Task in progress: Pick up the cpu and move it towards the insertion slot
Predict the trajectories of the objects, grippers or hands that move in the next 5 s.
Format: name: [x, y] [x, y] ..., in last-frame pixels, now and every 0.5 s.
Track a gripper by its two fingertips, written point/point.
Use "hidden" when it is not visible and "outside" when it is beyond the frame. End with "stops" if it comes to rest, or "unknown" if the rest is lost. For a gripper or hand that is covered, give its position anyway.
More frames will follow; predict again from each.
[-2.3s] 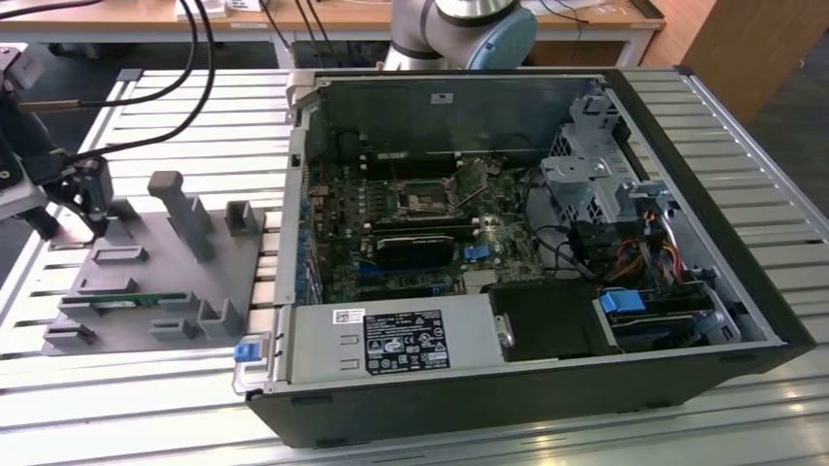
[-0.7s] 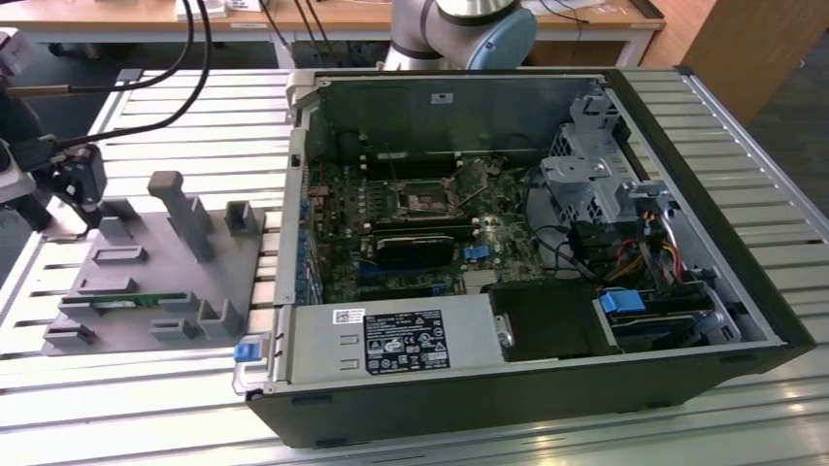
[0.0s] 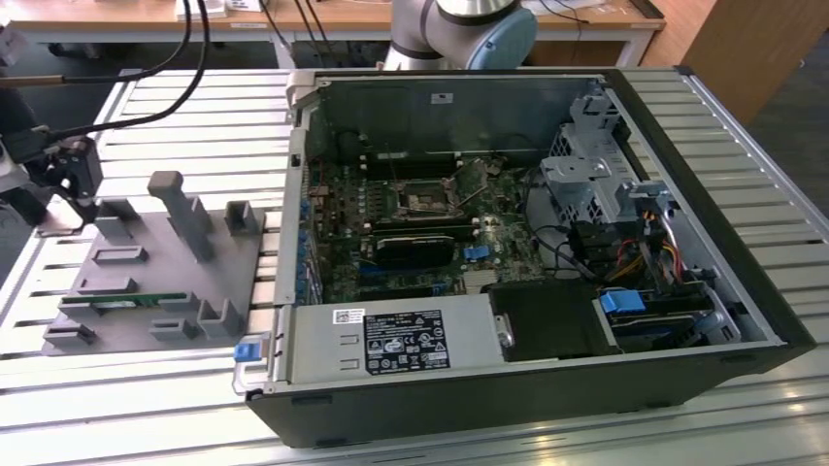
square silver CPU: [60, 219] [56, 215] [52, 211] [48, 207] [43, 203] [37, 199] [32, 194] [27, 188] [22, 182] [17, 177] [13, 171]
gripper: [87, 216]/[41, 217] [84, 212]/[38, 214] [81, 208]/[34, 210] [77, 204]/[30, 206] [73, 200]/[26, 201] [69, 194]/[20, 196] [65, 190]/[16, 191] [61, 185]/[11, 186] [57, 179]/[6, 181] [52, 173]/[0, 174] [47, 167]/outside

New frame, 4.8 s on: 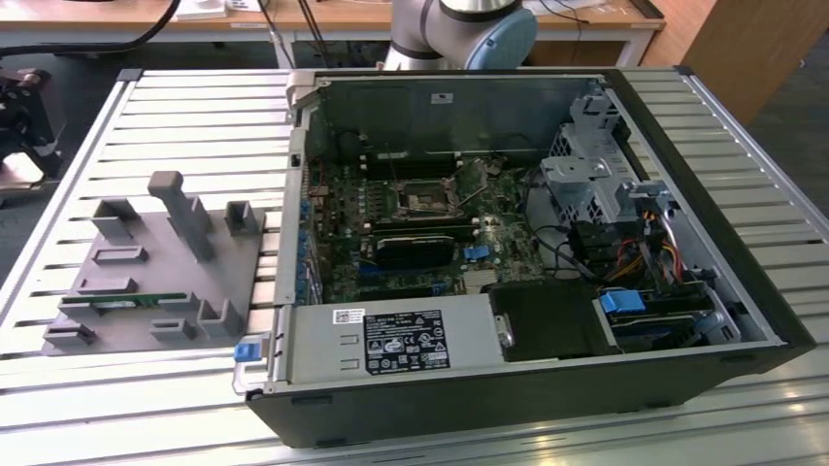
square silver CPU: [14, 173] [11, 167] [7, 160] [4, 153] [1, 146] [0, 139] [0, 131] hidden hidden [0, 119] [4, 118]
gripper: [49, 169]/outside [44, 162]/outside [38, 156]/outside [32, 148]/outside [26, 140]/outside [19, 132]/outside [13, 124]/outside [6, 116]/outside [11, 114]/outside [15, 114]/outside [19, 114]/outside

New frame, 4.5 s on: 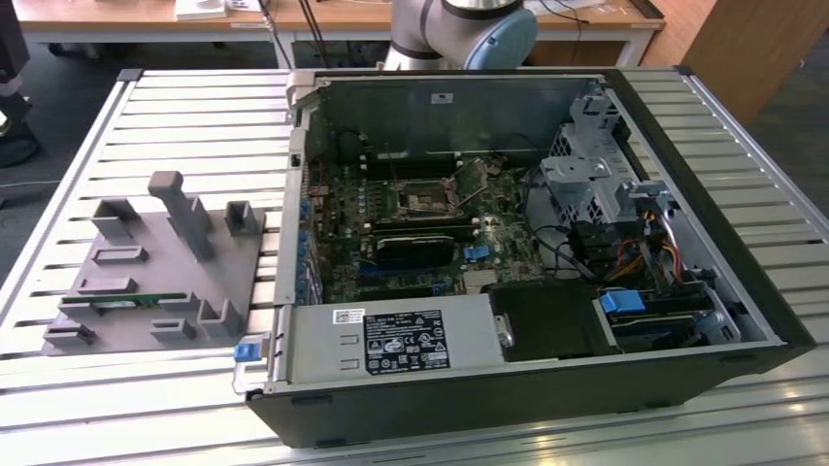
square silver CPU: [0, 119] [4, 118] [7, 118] [11, 117] [15, 117] [22, 116] [30, 114] [35, 111] [41, 108] [51, 107] [61, 107]
gripper: [15, 114]/outside [19, 114]/outside [26, 114]/outside [38, 114]/outside [49, 113]/outside [60, 113]/[2, 114] [68, 112]/[11, 113] [68, 106]/[9, 107] [74, 105]/[16, 105] [85, 104]/[27, 105] [96, 104]/[38, 105]

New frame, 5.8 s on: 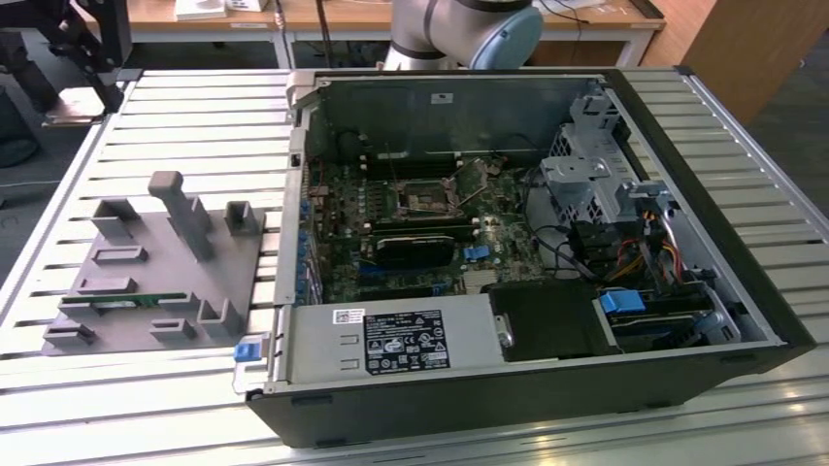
square silver CPU: [75, 106] [84, 106] [92, 105] [101, 105] [110, 105] [117, 104] [124, 104] [131, 104] [137, 104] [142, 104] [148, 104]
gripper: [109, 103]/[52, 104] [118, 103]/[61, 103] [127, 103]/[70, 103] [134, 103]/[77, 103] [143, 102]/[87, 103] [150, 102]/[94, 102] [156, 102]/[100, 102] [163, 102]/[107, 102] [169, 101]/[114, 102] [174, 101]/[119, 102] [180, 101]/[125, 102]

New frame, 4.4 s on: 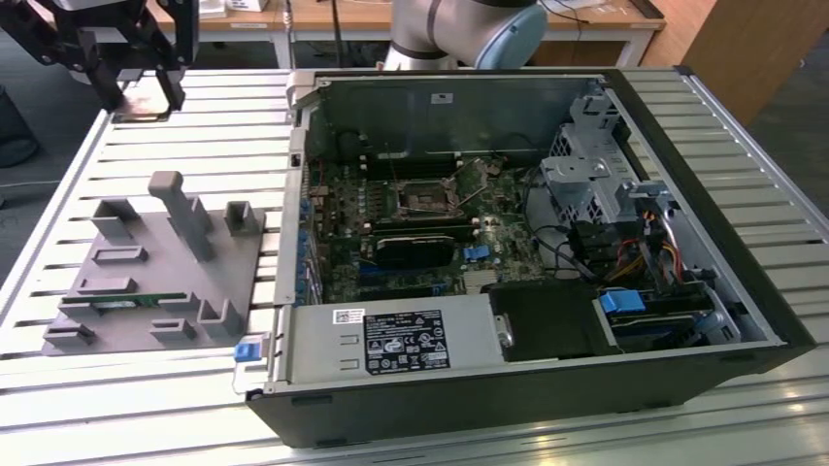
square silver CPU: [141, 104] [147, 104] [152, 104] [157, 104] [164, 104] [171, 104] [178, 104] [185, 104] [193, 103] [202, 102] [211, 101]
gripper: [173, 101]/[118, 102] [179, 101]/[124, 102] [184, 101]/[129, 101] [189, 101]/[134, 101] [193, 101]/[139, 101] [201, 101]/[146, 101] [208, 101]/[154, 101] [216, 100]/[162, 101] [223, 100]/[170, 100] [231, 100]/[178, 100] [240, 99]/[187, 100]

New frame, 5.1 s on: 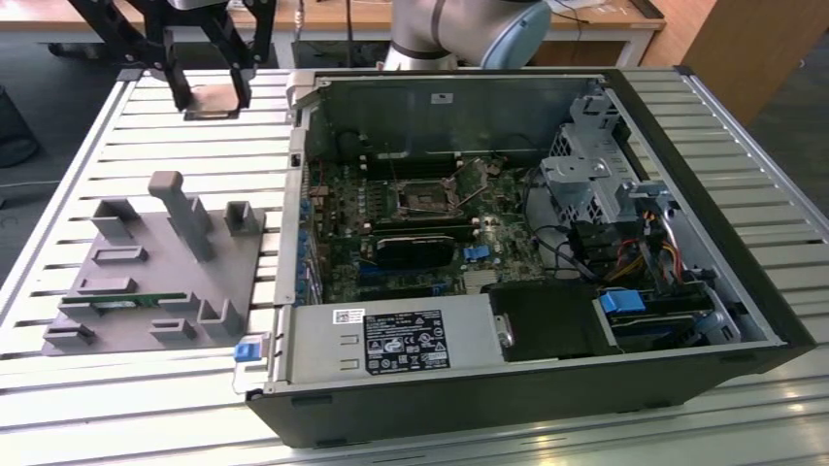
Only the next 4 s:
square silver CPU: [212, 101] [220, 100] [228, 99] [237, 98] [245, 97] [254, 96] [261, 95] [268, 95] [276, 93]
gripper: [242, 99]/[189, 100] [249, 99]/[197, 99] [258, 98]/[206, 98] [266, 97]/[214, 97] [274, 96]/[222, 96] [281, 95]/[230, 95] [288, 94]/[237, 94] [295, 93]/[245, 93] [303, 91]/[252, 92]

